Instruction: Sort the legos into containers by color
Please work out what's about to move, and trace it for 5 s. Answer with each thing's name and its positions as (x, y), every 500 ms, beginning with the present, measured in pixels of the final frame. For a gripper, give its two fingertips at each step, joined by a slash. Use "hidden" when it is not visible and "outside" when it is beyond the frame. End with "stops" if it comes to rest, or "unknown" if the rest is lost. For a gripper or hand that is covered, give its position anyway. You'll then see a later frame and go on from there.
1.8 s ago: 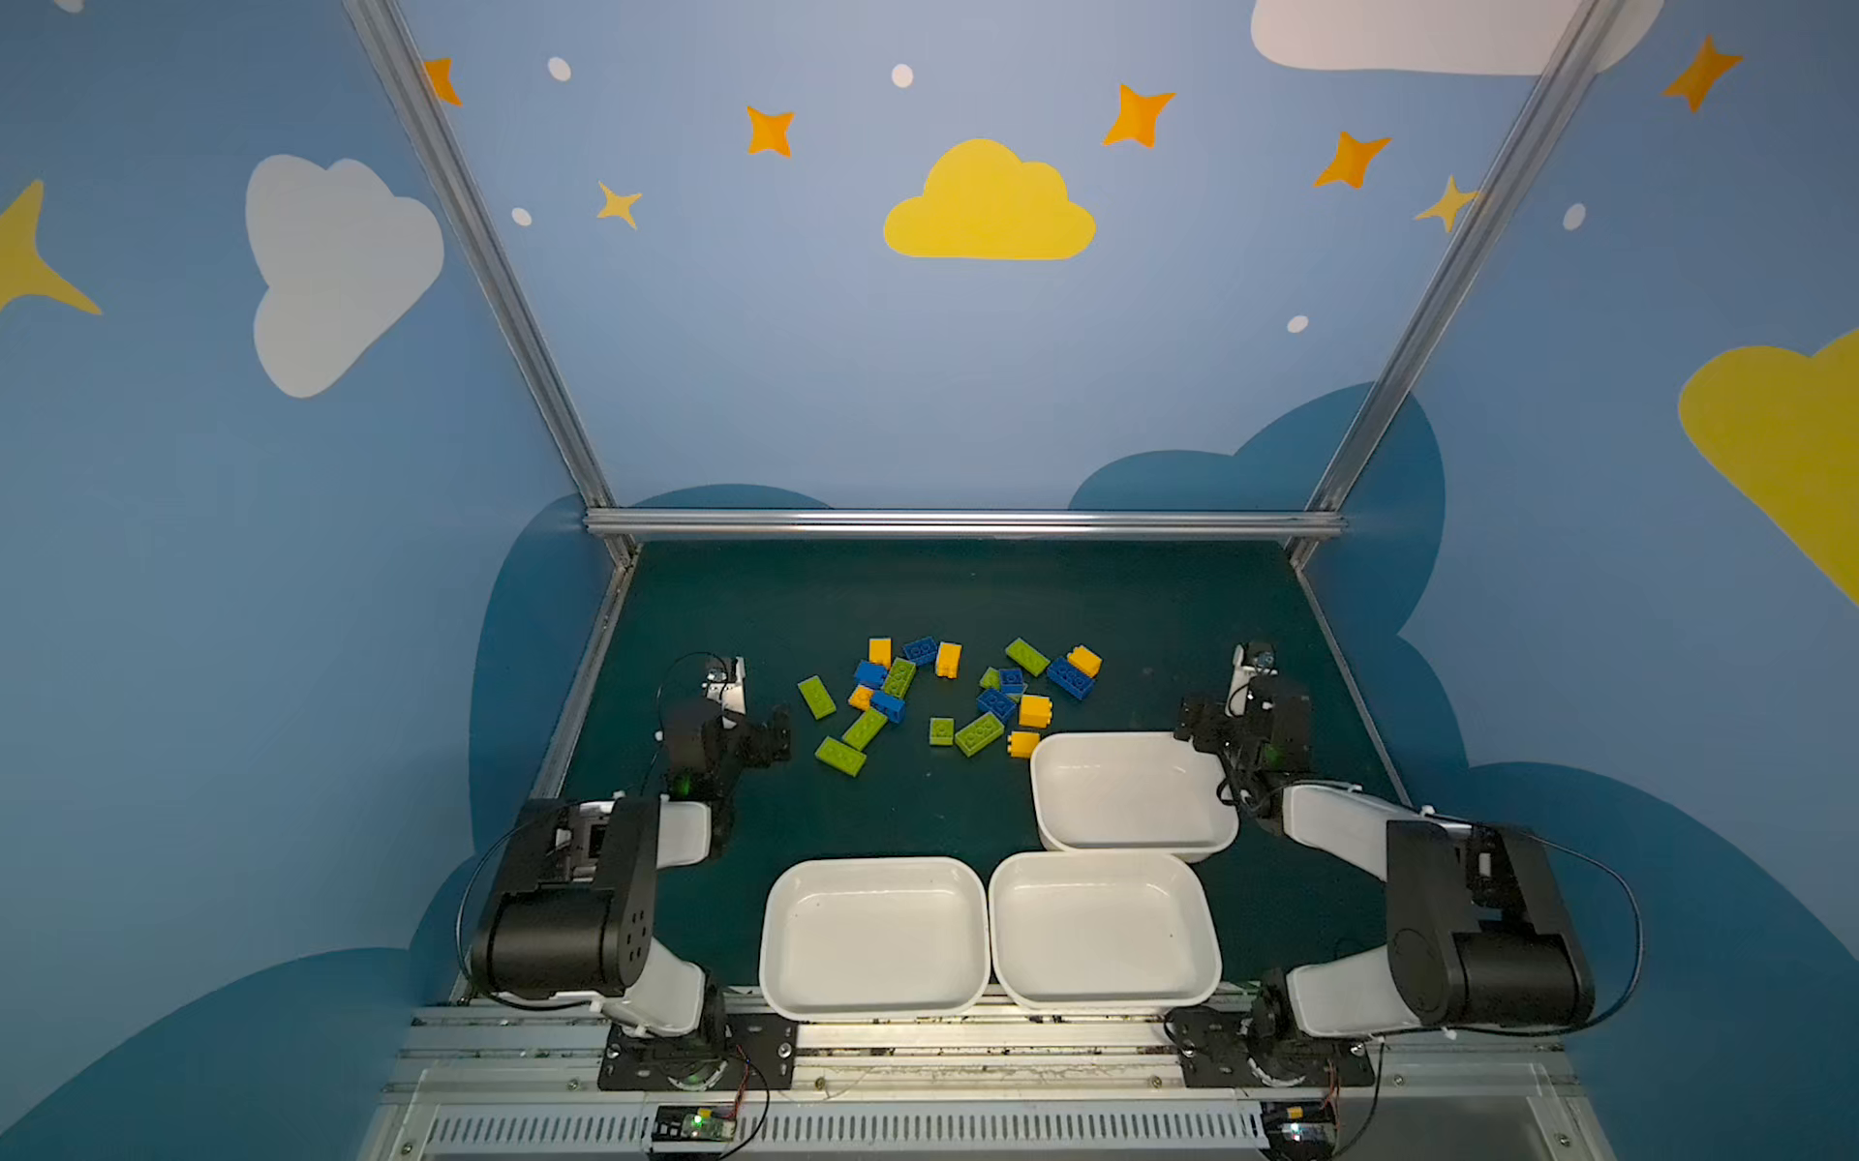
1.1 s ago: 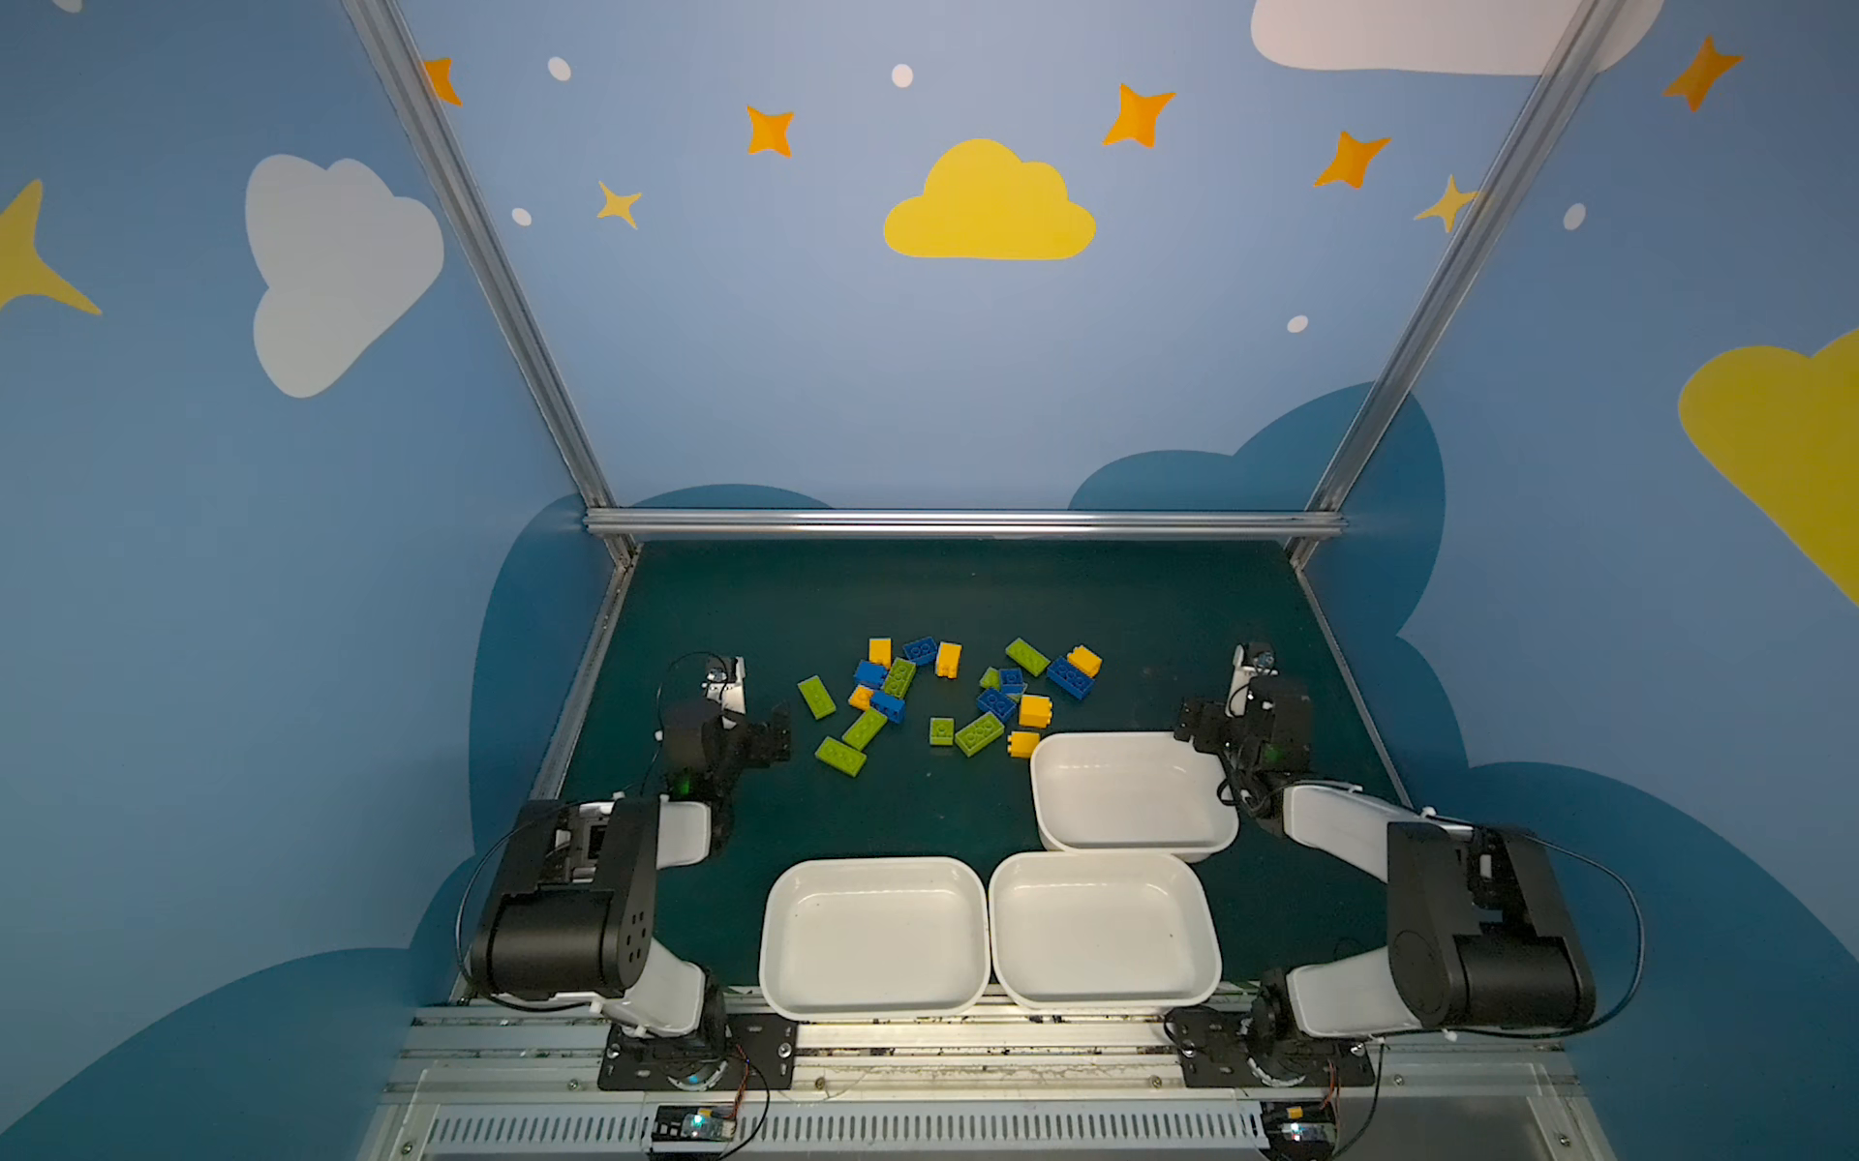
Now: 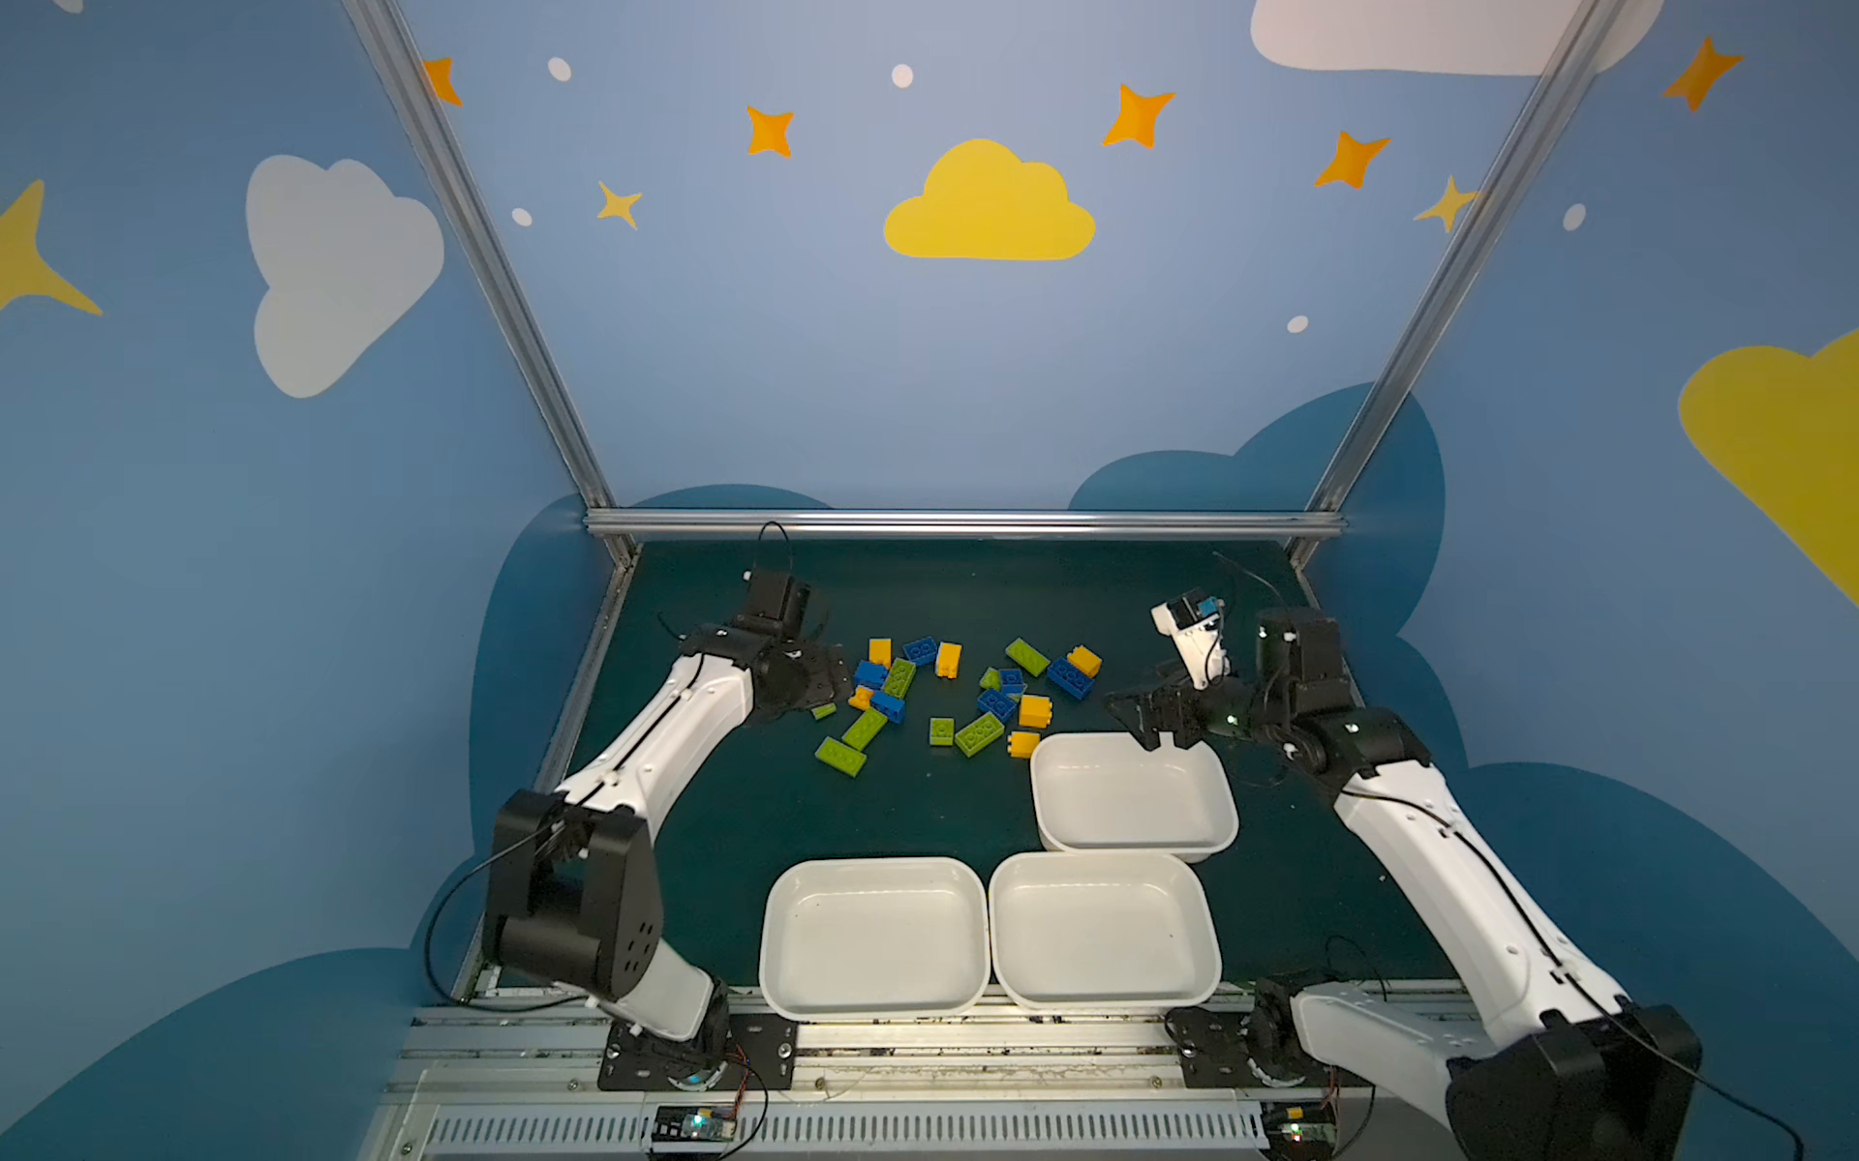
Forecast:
long green lego brick: (816, 697) (816, 697) (814, 689) (811, 681) (834, 776) (839, 863) (831, 906) stops
robot's left gripper: (772, 702)/(839, 682) (790, 703)/(837, 688) (802, 706)/(824, 700) (800, 689)/(821, 683) (835, 767)/(858, 761) (830, 896)/(853, 895) (815, 901)/(844, 902) (819, 800)/(869, 798) (809, 763)/(852, 741) stops
robot's right gripper: (1105, 700)/(1155, 671) (1074, 716)/(1119, 686) (1078, 722)/(1125, 693) (1078, 720)/(1125, 691) stops

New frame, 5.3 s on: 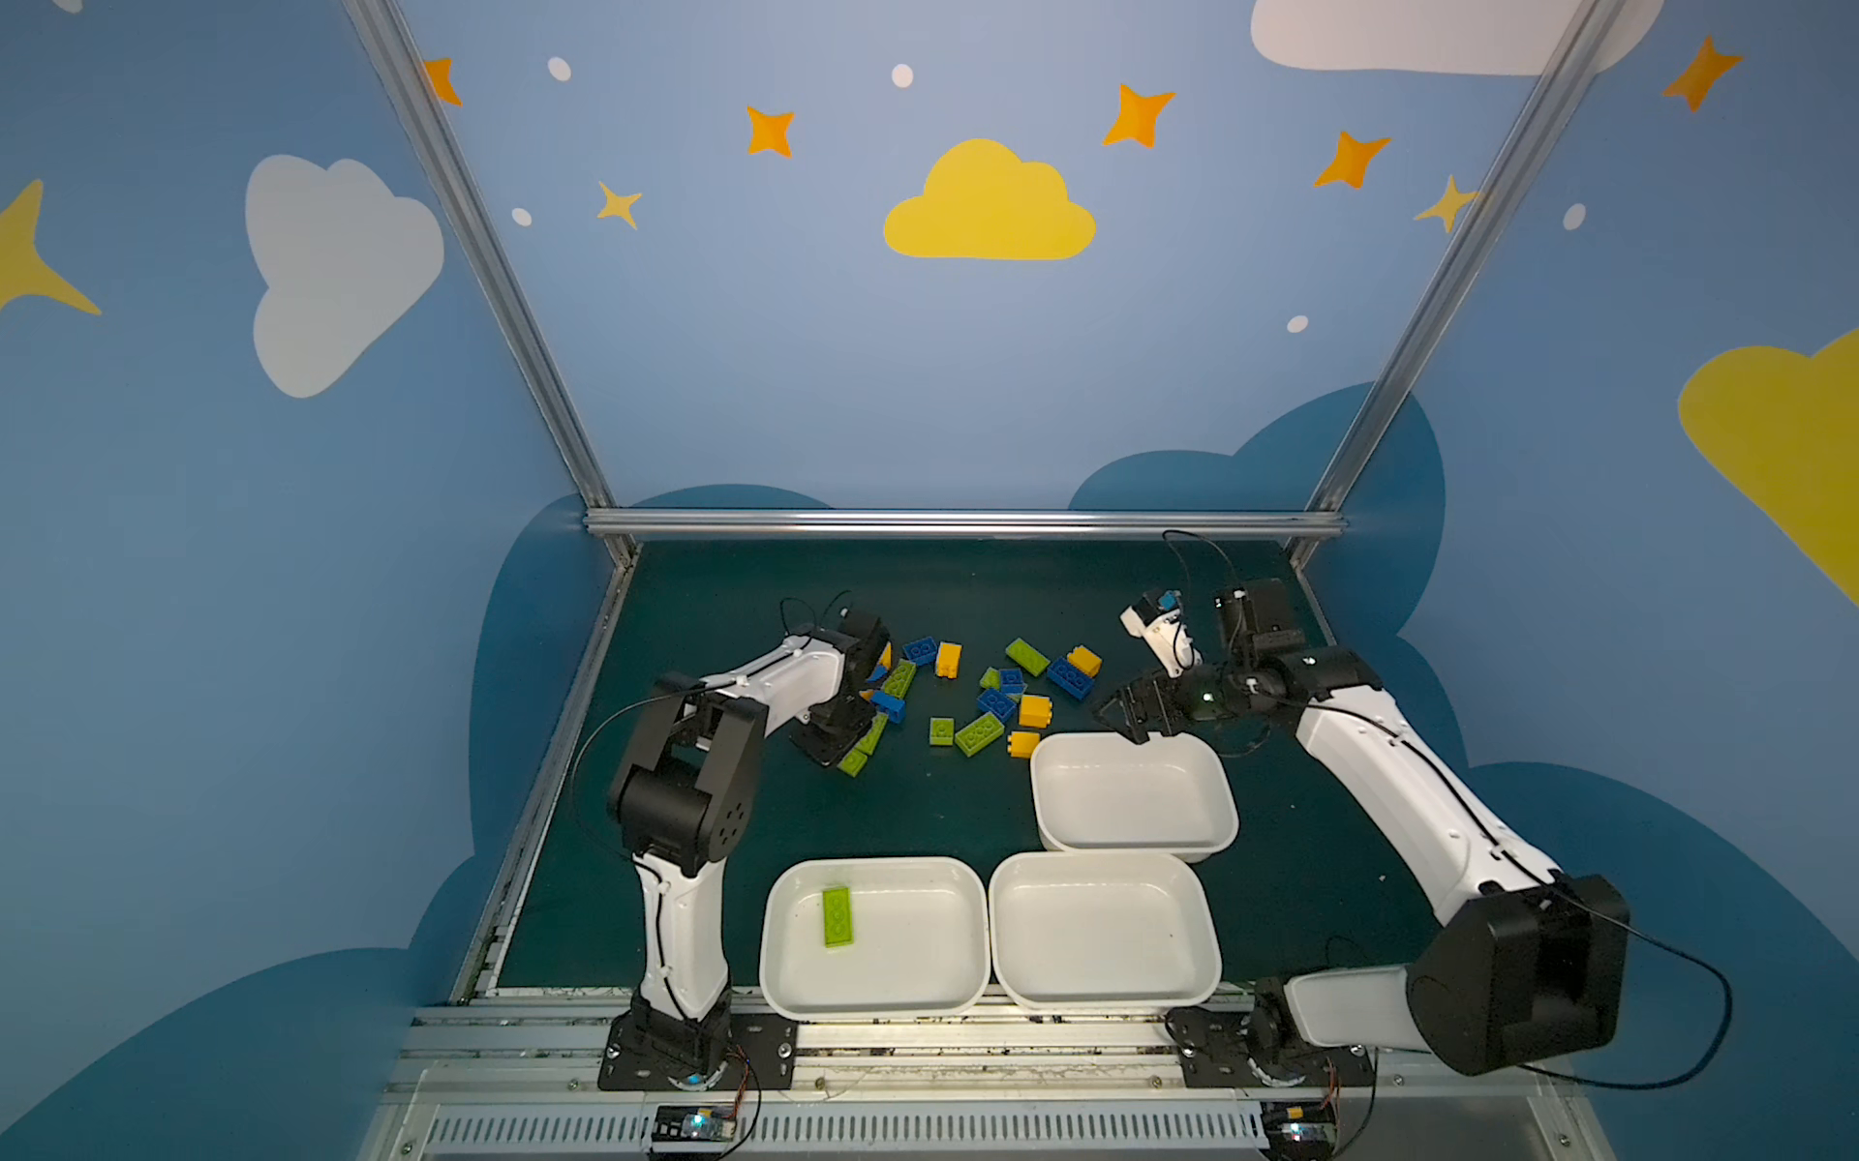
long green lego brick: (848, 755) (843, 754) (848, 836) (815, 918) (803, 937) stops
long green lego brick: (871, 734) (871, 734) (871, 734) (871, 734) (871, 734) (871, 734) (869, 734) hidden (848, 848) (837, 924) (829, 956)
robot's left gripper: (824, 763)/(840, 746) (824, 739)/(842, 730) (843, 816)/(864, 816) (798, 904)/(828, 900) (800, 807)/(856, 798) (829, 741)/(879, 742) (855, 735)/(880, 739) (848, 725)/(866, 729) (844, 831)/(864, 832) (833, 927)/(855, 927) (804, 909)/(856, 910)

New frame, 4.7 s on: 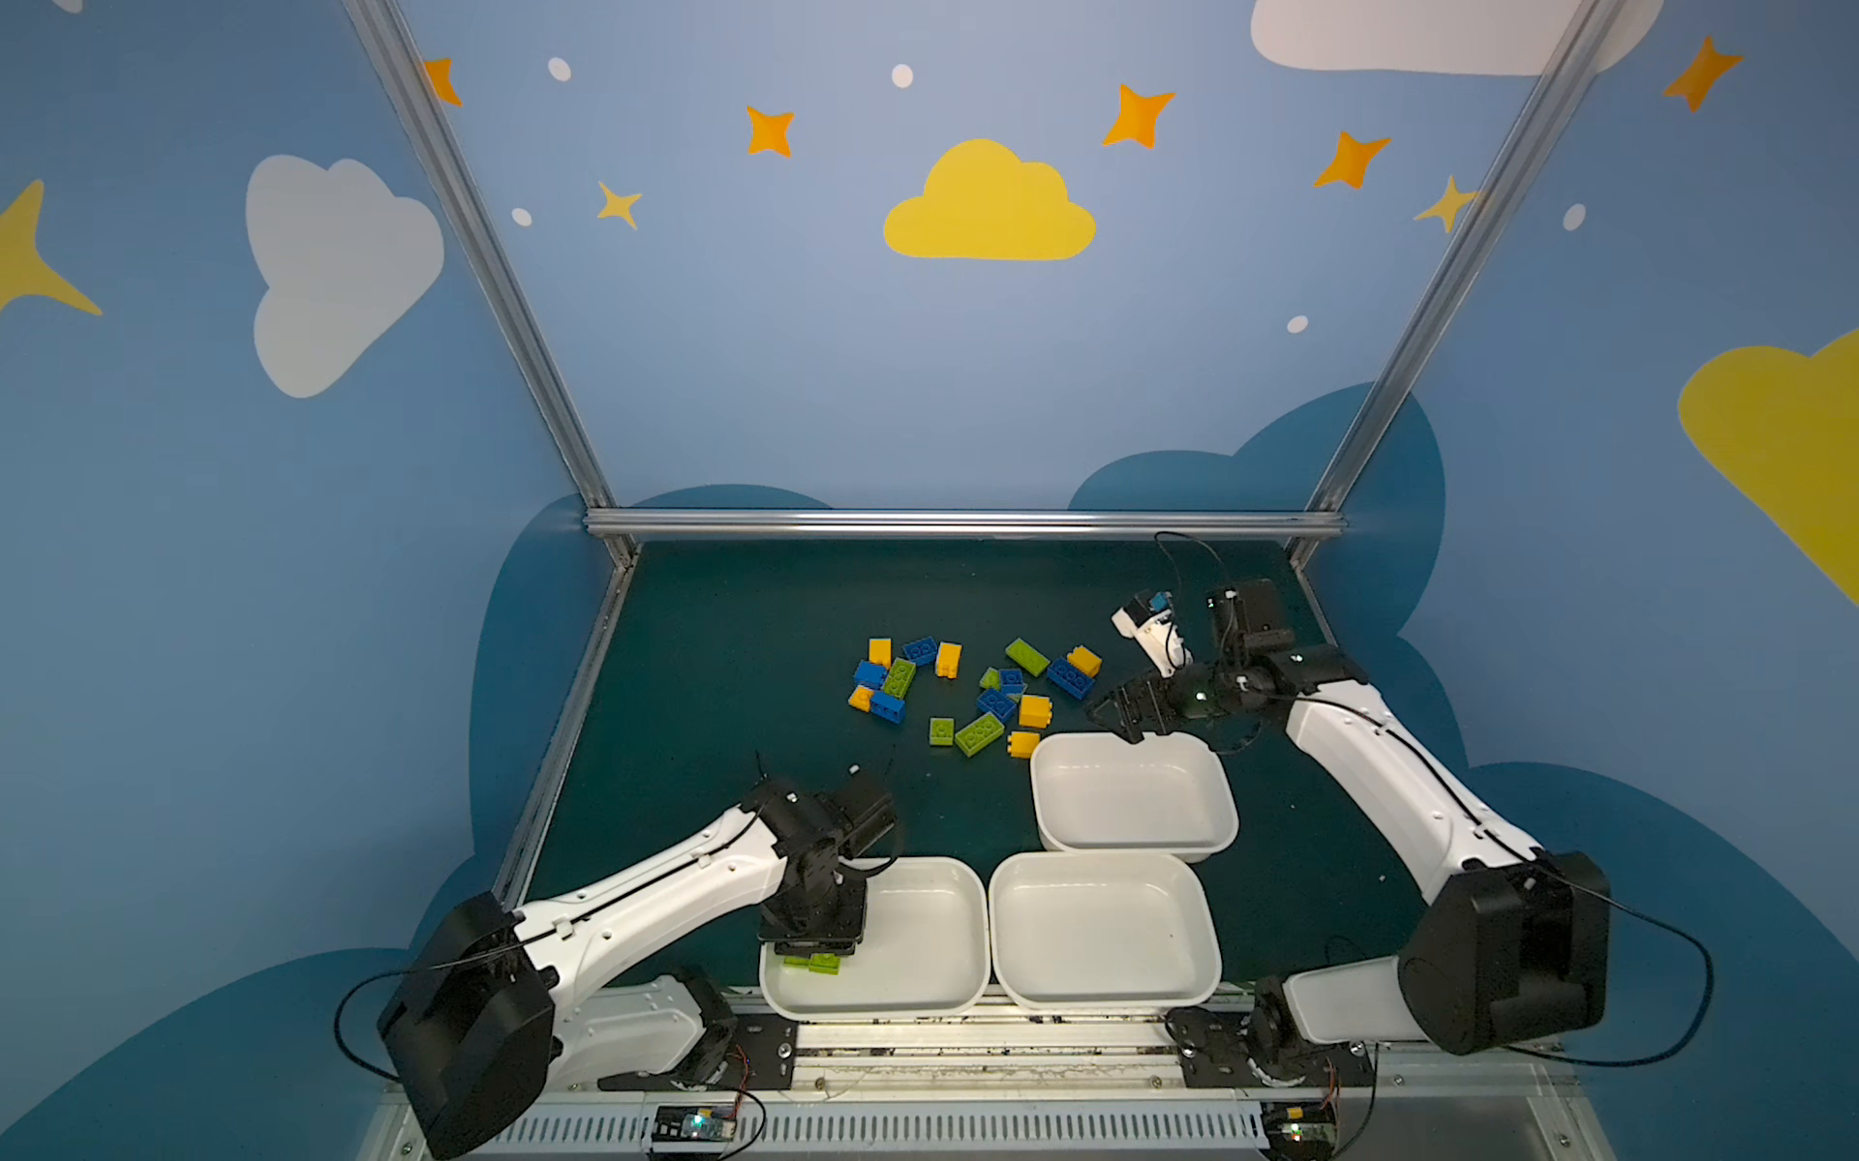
small yellow lego brick: (863, 697) hidden hidden hidden hidden hidden hidden (1025, 839) (1036, 892) (1040, 914) (1040, 914)
robot's left gripper: (813, 951)/(844, 952) (799, 822)/(855, 816) (812, 728)/(858, 723) (824, 717)/(866, 720) (833, 696)/(869, 698) (839, 699)/(858, 701) (881, 698)/(901, 701) (1009, 815)/(1024, 830) (1022, 871)/(1036, 901) (944, 735)/(979, 766) (841, 682)/(883, 691)

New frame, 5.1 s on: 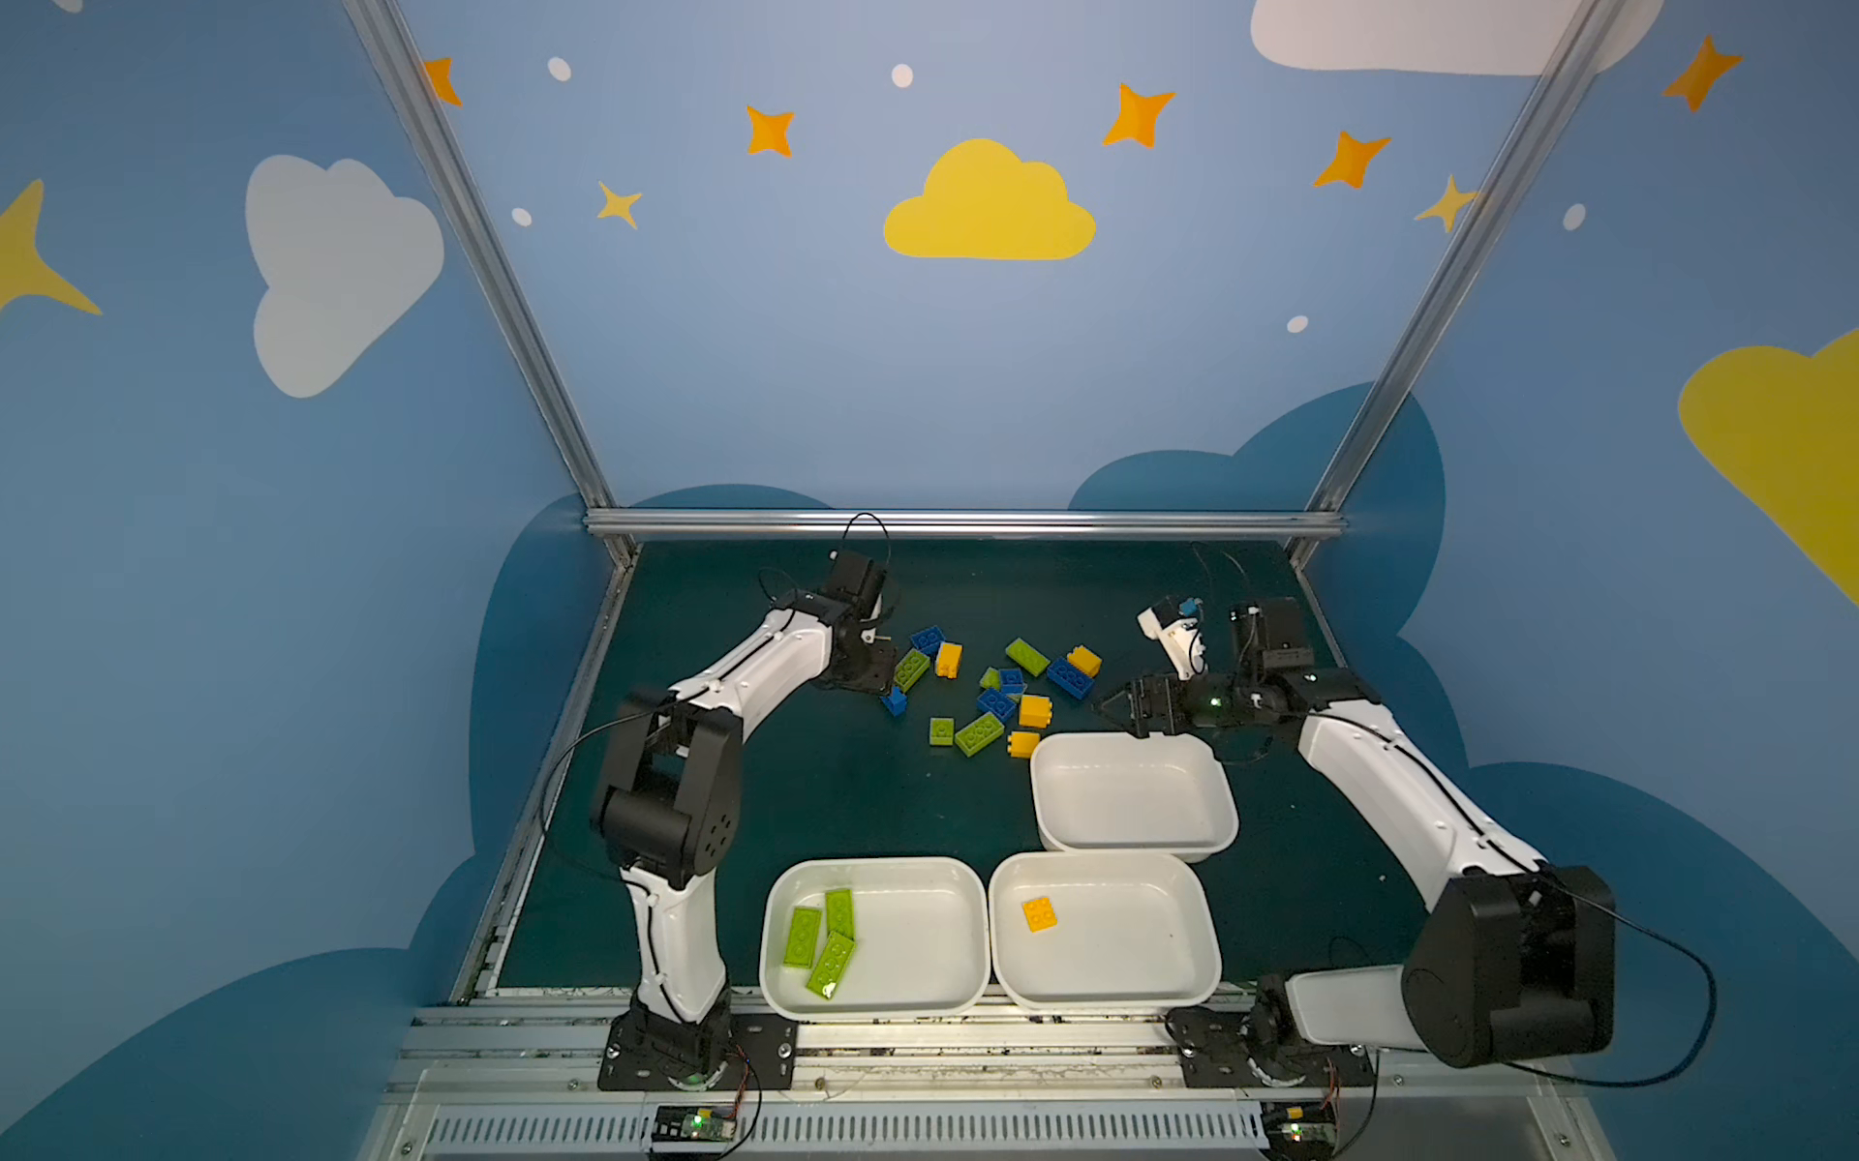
small yellow lego brick: (1040, 914) (1040, 914) (1040, 914) (1040, 914) (1040, 914) (1051, 914) (1115, 900) stops
yellow lego brick: hidden hidden (874, 653) (917, 681) (996, 820) (1019, 917) stops
robot's left gripper: (842, 672)/(884, 678) (856, 642)/(890, 644) (865, 643)/(883, 645) (884, 632)/(904, 635) (1009, 809)/(1027, 822) (1025, 867)/(1048, 903) (936, 711)/(977, 739) (831, 659)/(873, 673) (837, 664)/(877, 674) (836, 673)/(873, 680) (821, 674)/(865, 681)

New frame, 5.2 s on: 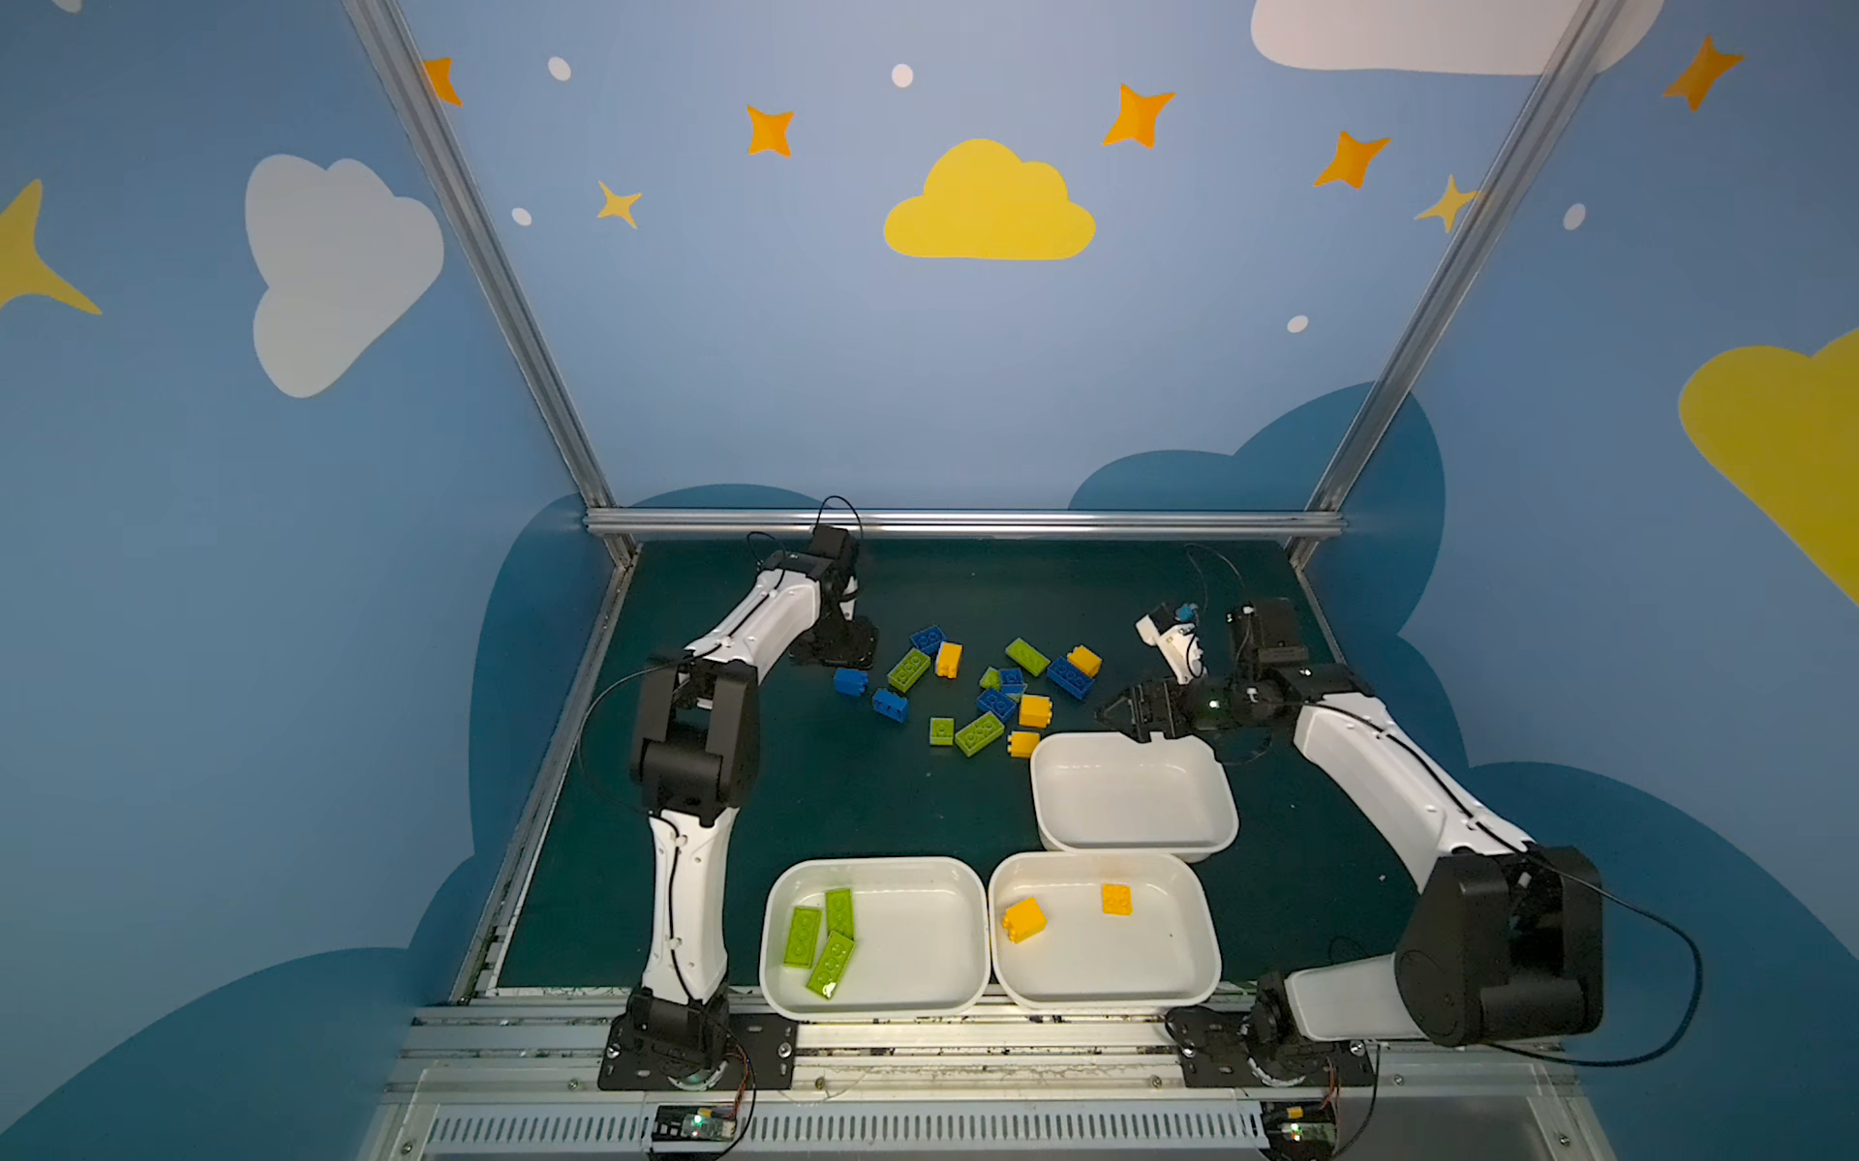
blue lego brick: (851, 682) (851, 682) (854, 681) (870, 683) (990, 714) (1058, 760) (1072, 782) stops
robot's left gripper: (818, 661)/(864, 664) (827, 675)/(861, 642) (841, 691)/(860, 664) (842, 678)/(854, 666) (951, 661)/(970, 657) (1064, 759)/(1084, 764) (1010, 718)/(1062, 727) (862, 676)/(910, 656) (862, 702)/(897, 678) (877, 709)/(901, 692) (883, 715)/(894, 708)
robot's right gripper: (1097, 714)/(1140, 704) (1094, 713)/(1136, 703) (1094, 714)/(1137, 704) (1094, 714)/(1137, 704) (1110, 701)/(1152, 699) (1136, 700)/(1183, 708) (1138, 709)/(1185, 717) (1120, 717)/(1163, 719) stops

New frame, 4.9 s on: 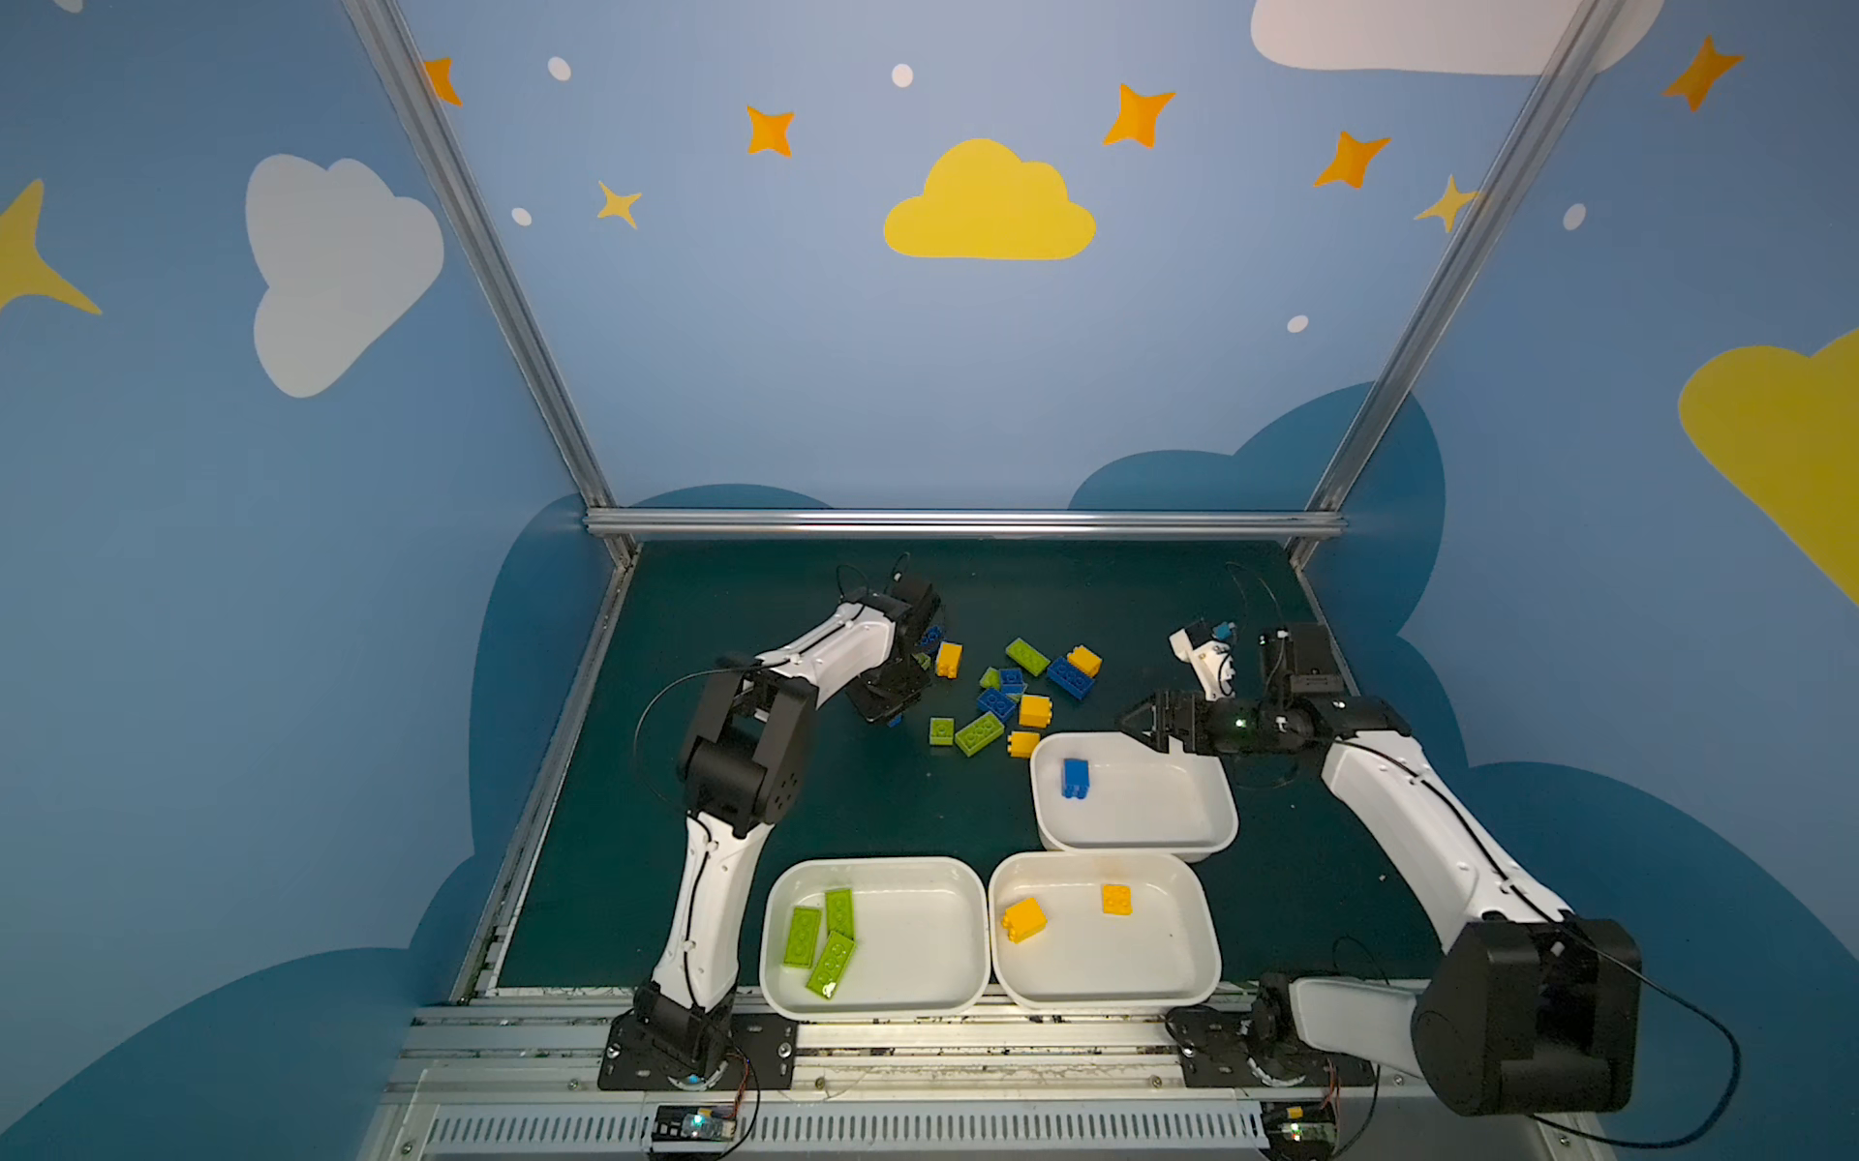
blue lego brick: (889, 708) hidden (1063, 769) (1057, 801) stops
long green lego brick: (909, 670) (909, 670) (909, 670) hidden (909, 670) (909, 670) (903, 670) (894, 673) (880, 822) (857, 932) (879, 924)
robot's left gripper: (883, 716)/(894, 709) (950, 671)/(964, 668) (1057, 759)/(1072, 763) (1015, 716)/(1060, 725) (881, 629)/(925, 641) (881, 654)/(917, 670) (893, 666)/(912, 675) (884, 657)/(903, 662) (883, 815)/(906, 818) (844, 924)/(875, 926) (859, 822)/(917, 820)

